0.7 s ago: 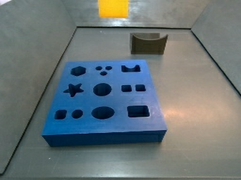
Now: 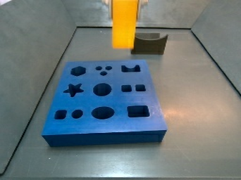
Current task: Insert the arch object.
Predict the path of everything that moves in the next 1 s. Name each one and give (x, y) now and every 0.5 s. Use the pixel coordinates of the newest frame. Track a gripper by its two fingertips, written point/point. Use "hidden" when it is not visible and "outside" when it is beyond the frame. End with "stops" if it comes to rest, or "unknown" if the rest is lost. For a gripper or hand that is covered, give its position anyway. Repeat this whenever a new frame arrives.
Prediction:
yellow arch block: (124, 22) (131, 42) (133, 50)
robot gripper: (111, 19)/(138, 20) (118, 41)/(144, 42) (121, 49)/(146, 49)

